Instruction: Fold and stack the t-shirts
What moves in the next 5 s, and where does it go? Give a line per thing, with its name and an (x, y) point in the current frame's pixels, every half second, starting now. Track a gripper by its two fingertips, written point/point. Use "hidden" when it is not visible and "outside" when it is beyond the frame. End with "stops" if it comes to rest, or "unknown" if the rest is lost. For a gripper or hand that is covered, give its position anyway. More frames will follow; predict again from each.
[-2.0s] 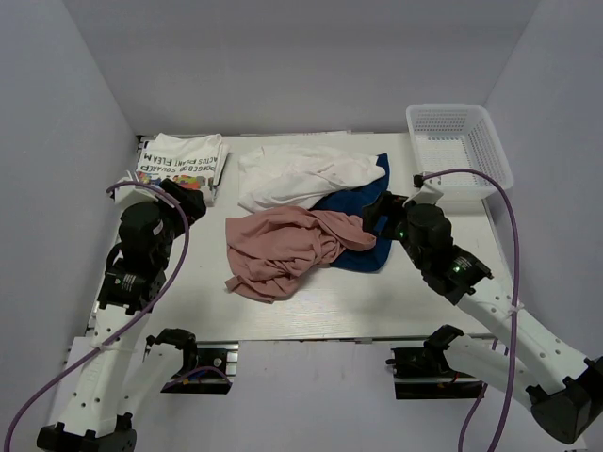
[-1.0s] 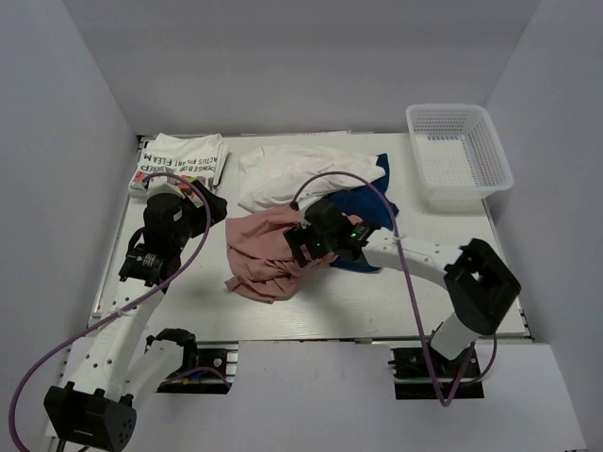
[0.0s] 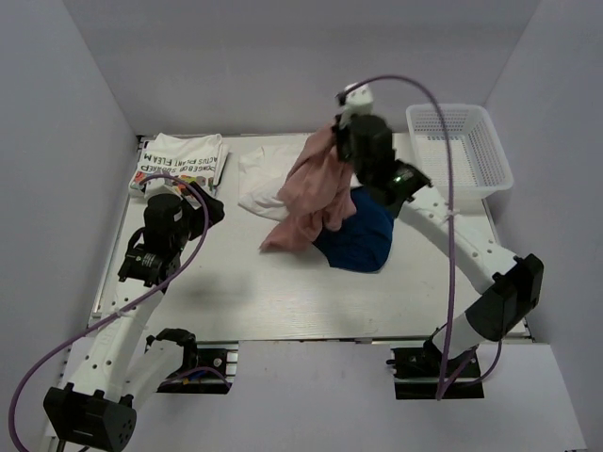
pink t-shirt: (314, 193) (424, 143) (446, 147) (436, 160) (436, 160) (436, 160) (436, 160) (436, 160) (437, 160) (450, 153) (452, 152)
robot's left gripper: (194, 219)/(220, 203) (196, 216)/(222, 201) (201, 219)/(227, 205) (203, 219)/(230, 206) (206, 219)/(232, 207) (208, 218)/(235, 206) (210, 217)/(236, 206) stops
robot's right gripper: (341, 132)/(344, 132) (482, 47)/(484, 47) (464, 115)/(468, 115) (423, 119)/(453, 119) (403, 151)/(417, 145) (412, 141)/(418, 140) (407, 142)/(418, 138) (413, 146)/(421, 143) (416, 146)/(416, 146) (472, 133)/(472, 133) (434, 138)/(465, 140)

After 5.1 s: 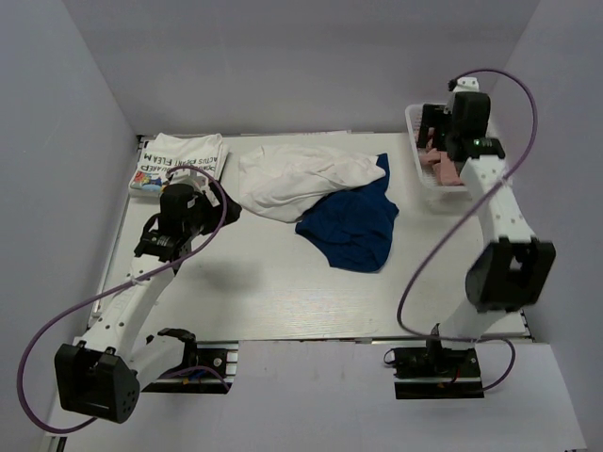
dark blue t-shirt: (353, 221) (353, 221) (361, 201) (382, 171) (439, 129) (455, 111) (472, 99) (498, 105) (462, 125) (449, 146) (449, 147)
white t-shirt with red Coca-Cola print: (301, 179) (301, 179) (301, 179) (307, 179) (335, 179) stops
robot's left gripper: (213, 217)/(240, 207) (218, 219)/(243, 210) (217, 222)/(243, 212) (218, 229)/(244, 218) (217, 219)/(243, 209) (222, 219)/(248, 208) (220, 215)/(246, 204) (221, 217)/(247, 207) (220, 220)/(246, 209) (226, 217)/(252, 207) (257, 199)/(282, 193)
robot's right gripper: (424, 137)/(456, 138) (357, 220)/(385, 219) (374, 227)/(374, 227) (429, 121)/(429, 121) (495, 77)/(495, 77) (506, 26)/(506, 26) outside outside (479, 118)/(479, 118) (453, 141)/(479, 153) (412, 85)/(443, 88)

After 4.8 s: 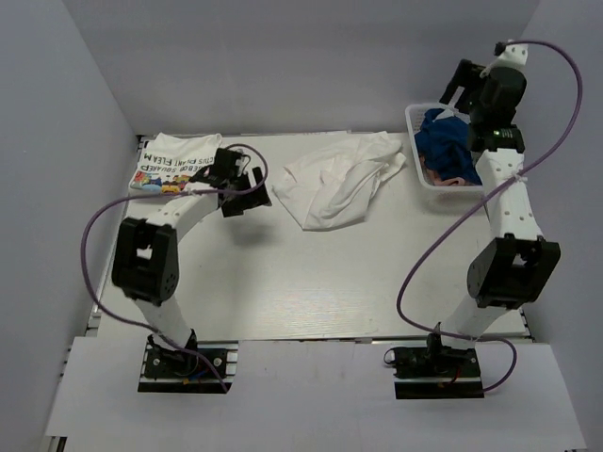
white t-shirt with red Coca-Cola print: (336, 180) (336, 180) (336, 180) (327, 173) (322, 208) (316, 247) (318, 238) stops
robot's left gripper: (244, 212)/(270, 204) (264, 194)/(289, 189) (281, 189)/(281, 189) (233, 152)/(233, 152) (156, 141)/(156, 141) (218, 190)/(245, 178) (219, 222)/(246, 209) (227, 259)/(254, 247) (218, 276)/(244, 262) (211, 326)/(238, 308) (230, 321)/(236, 317)
robot's right gripper: (449, 86)/(482, 95) (360, 139)/(386, 140) (367, 159)/(367, 159) (415, 125)/(415, 125) (462, 126)/(462, 126) (363, 163)/(389, 166) (365, 197)/(392, 200) (369, 226)/(395, 233) (379, 199)/(405, 206) (387, 238)/(414, 251) (389, 265)/(417, 278)

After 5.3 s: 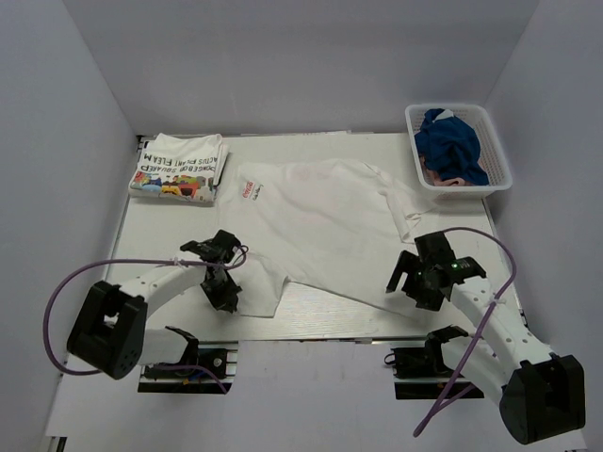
white t-shirt with red Coca-Cola print: (318, 237) (321, 235) (321, 229) (310, 200) (274, 196) (276, 239) (305, 270) (313, 272) (313, 272) (313, 269) (310, 238)
robot's left gripper: (233, 309)/(233, 309) (231, 279)/(231, 279) (233, 263)/(233, 263) (206, 163)/(206, 163) (57, 73)/(57, 73) (52, 41)/(52, 41) (242, 137)/(242, 137) (231, 156)/(259, 153) (224, 189)/(252, 183) (241, 190)/(267, 186) (247, 153)/(270, 148)
robot's right gripper: (388, 290)/(416, 304) (386, 300)/(414, 314) (399, 303)/(399, 303) (421, 190)/(421, 190) (492, 129)/(492, 129) (493, 133)/(493, 133) (393, 181)/(395, 181) (368, 178)/(394, 185) (364, 204)/(390, 210) (360, 208)/(385, 213) (351, 165)/(374, 172)

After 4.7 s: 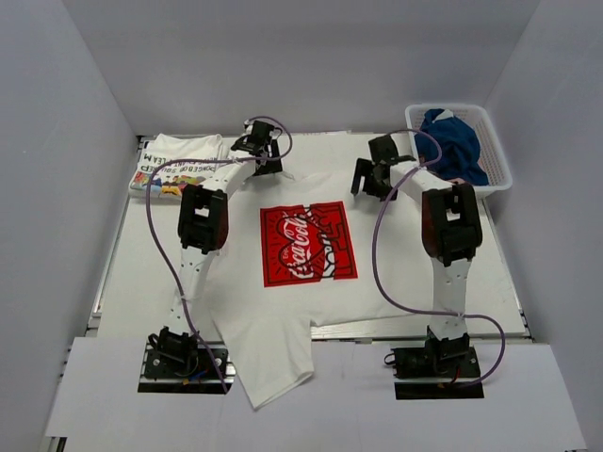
white t-shirt with red Coca-Cola print: (312, 261) (309, 222) (309, 221) (309, 221) (309, 221) (310, 220) (310, 218) (311, 213) (312, 203) (314, 193) (314, 190)
robot's left gripper: (247, 176)/(272, 172) (251, 143)/(273, 139) (252, 138)/(277, 132) (246, 285)/(269, 273) (249, 344)/(274, 333) (273, 336)/(273, 336) (278, 321)/(278, 321) (279, 289)/(279, 289) (265, 249)/(265, 249) (250, 193)/(250, 193) (229, 171)/(256, 163)
robot's right gripper: (356, 194)/(381, 199) (352, 163)/(374, 169) (362, 170)/(389, 174) (385, 210)/(411, 223) (393, 221)/(419, 235) (404, 232)/(430, 247) (416, 258)/(440, 275) (420, 262)/(420, 262) (419, 244)/(419, 244) (414, 204)/(414, 204) (396, 179)/(410, 185)

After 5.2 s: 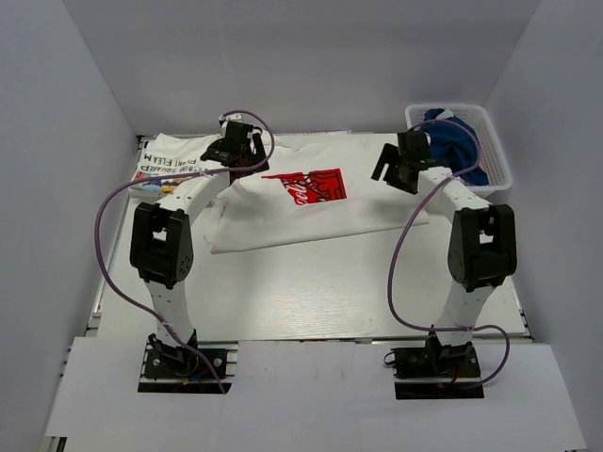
white t-shirt with red Coca-Cola print: (314, 189) (314, 192) (313, 219) (312, 250) stops
robot's left gripper: (232, 173)/(260, 166) (243, 226)/(269, 219) (239, 274)/(264, 263) (236, 258)/(264, 247) (260, 235)/(284, 233) (243, 183)/(270, 177) (238, 174)/(262, 167) (240, 166)/(261, 158) (240, 163)/(260, 155) (242, 160)/(255, 156) (247, 163)/(247, 163)
robot's right gripper: (376, 178)/(400, 187) (364, 209)/(388, 217) (370, 251)/(395, 261) (360, 257)/(386, 259) (369, 253)/(397, 256) (373, 233)/(402, 240) (372, 219)/(401, 226) (374, 198)/(401, 207) (376, 191)/(402, 200) (379, 192)/(405, 201) (379, 175)/(404, 186)

